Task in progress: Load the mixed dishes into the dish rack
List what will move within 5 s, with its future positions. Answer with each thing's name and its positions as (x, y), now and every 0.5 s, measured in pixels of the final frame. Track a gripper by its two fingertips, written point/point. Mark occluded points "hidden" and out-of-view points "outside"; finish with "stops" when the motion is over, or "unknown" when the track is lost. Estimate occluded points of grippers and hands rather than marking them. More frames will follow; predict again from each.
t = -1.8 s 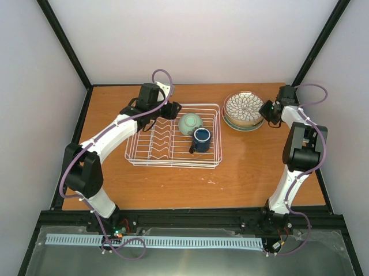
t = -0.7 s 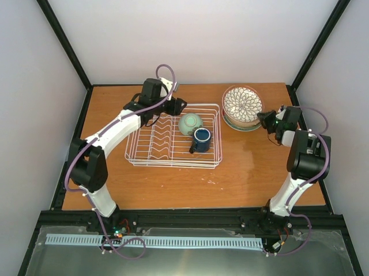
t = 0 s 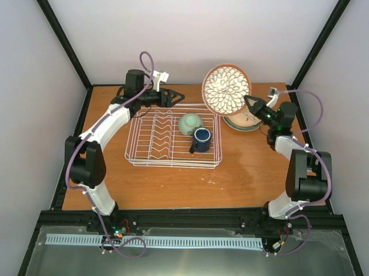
white petal-patterned plate with brown rim: (227, 90) (202, 98) (200, 98) (200, 97) (196, 96) (190, 94) (179, 97) (156, 100) (149, 101) (150, 111) (158, 110)
robot's left gripper: (176, 95)/(184, 97) (177, 88)/(183, 92) (176, 90)/(182, 93) (171, 92)/(180, 95) (175, 94)/(181, 96) (175, 94)/(176, 94) (166, 97)/(167, 97) (139, 93)/(141, 94) (132, 94)/(133, 95) (135, 102)/(136, 104) (142, 102)/(143, 103)
robot's right gripper: (245, 97)/(245, 97) (223, 99)/(223, 99) (219, 98)/(220, 98) (221, 96)/(221, 96) (219, 95)/(220, 95) (211, 93)/(211, 93) (205, 91)/(208, 91) (211, 89)/(214, 88) (217, 88)/(220, 88) stops

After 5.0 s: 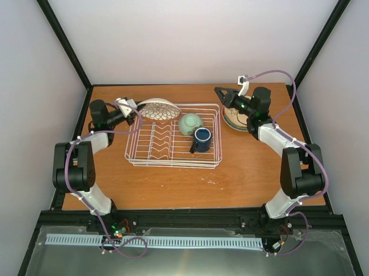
white petal-patterned plate with brown rim: (159, 110) (159, 108) (159, 112) (159, 114) (161, 116) stops
robot's left gripper: (144, 102)/(145, 103) (145, 101)/(146, 102) (145, 104)/(146, 106) (147, 111)/(148, 113) (145, 104)/(149, 110) (143, 99)/(149, 107) (138, 84)/(145, 94) (138, 58)/(146, 69) (161, 63)/(168, 71) (160, 66)/(167, 74) (160, 68)/(167, 75)
robot's right gripper: (215, 89)/(218, 89) (215, 89)/(218, 89) (215, 89)/(218, 89) (215, 90)/(217, 90) (214, 90)/(217, 90) (217, 90)/(220, 91) (227, 90)/(230, 91) (264, 92)/(269, 96) (263, 107)/(268, 111) (262, 113)/(266, 117) (260, 119)/(264, 122)

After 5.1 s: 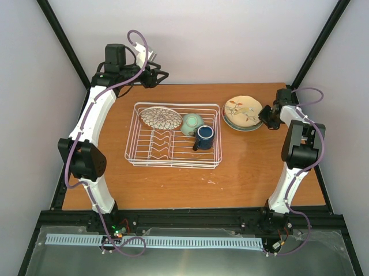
beige plate with bird motif: (244, 112) (243, 111) (243, 111) (243, 113) (240, 113) (243, 113) (247, 112) (246, 109) (243, 107) (240, 106) (235, 103)
robot's left gripper: (160, 68)/(167, 75) (160, 67)/(167, 75) (160, 67)/(167, 75) (161, 69)/(168, 76) (167, 74)/(172, 80) (179, 75)/(183, 82) (184, 78)/(188, 85) (200, 90)/(204, 96) (208, 100)/(211, 104) (218, 104)/(219, 107) (218, 106)/(219, 106)
robot's right gripper: (260, 119)/(264, 122) (260, 119)/(261, 120) (260, 116)/(261, 117) (261, 117)/(262, 117) (257, 117)/(258, 118) (260, 120)/(260, 121) (268, 118)/(268, 119) (266, 116)/(266, 117) (264, 115)/(264, 116) (260, 114)/(261, 114) (255, 111)/(255, 112)

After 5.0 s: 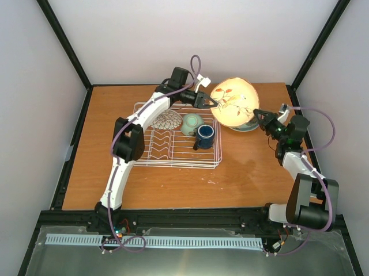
beige plate with bird motif: (234, 102) (230, 100) (227, 99) (229, 99) (221, 94) (192, 99) (165, 106) (160, 111) (159, 117) (159, 121) (159, 122)
robot's left gripper: (217, 105)/(218, 106) (212, 102)/(212, 102) (210, 99)/(210, 100) (211, 95)/(212, 96) (201, 91)/(202, 92) (177, 101)/(178, 102) (141, 102)/(142, 103) (142, 116)/(143, 117) (140, 119)/(140, 121) stops
robot's right gripper: (254, 110)/(255, 111) (247, 106)/(247, 107) (243, 109)/(244, 111) (238, 109)/(240, 111) (238, 108)/(243, 111) (241, 107)/(246, 110) (239, 109)/(244, 112) (237, 110)/(241, 114) stops

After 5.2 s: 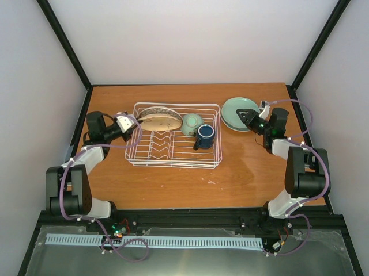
beige plate with bird motif: (160, 122) (160, 130) (161, 130) (161, 130) (160, 129) (161, 127) stops
robot's left gripper: (140, 119)/(141, 120) (142, 126)/(143, 127) (143, 123)/(146, 128) (142, 119)/(146, 127) (142, 115)/(147, 123) (129, 92)/(139, 105) (143, 89)/(152, 105) (168, 86)/(174, 102) (175, 80)/(180, 91) (174, 83)/(179, 94) (174, 85)/(179, 95)
robot's right gripper: (237, 111)/(241, 114) (237, 111)/(240, 115) (237, 111)/(240, 115) (236, 113)/(239, 117) (236, 113)/(239, 117) (241, 114)/(244, 118) (262, 114)/(267, 119) (263, 110)/(268, 116) (254, 111)/(260, 116) (252, 117)/(259, 122) (252, 119)/(258, 124)

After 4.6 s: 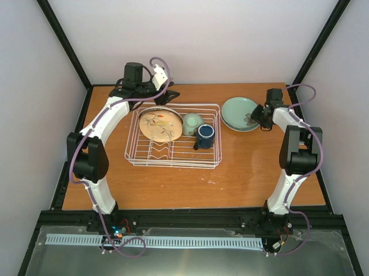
mint green plate with flower: (241, 113) (241, 112) (239, 112) (239, 113) (241, 117) (242, 120) (243, 121) (241, 120) (242, 114) (243, 107) (240, 105)
robot's left gripper: (174, 84)/(179, 94) (174, 85)/(179, 95) (174, 86)/(179, 96) (176, 87)/(181, 96) (188, 87)/(192, 96) (207, 94)/(210, 103) (208, 95)/(211, 103) (209, 97)/(211, 106) (210, 96)/(213, 105) (213, 101)/(216, 109) (217, 99)/(220, 105)
robot's right gripper: (253, 117)/(259, 121) (252, 119)/(258, 124) (252, 120)/(253, 121) (253, 123)/(254, 124) (257, 121)/(257, 121) (261, 123)/(262, 124) (260, 127)/(261, 128) (257, 126)/(257, 127) (258, 124)/(258, 124) (259, 119)/(258, 119) (256, 116)/(256, 116)

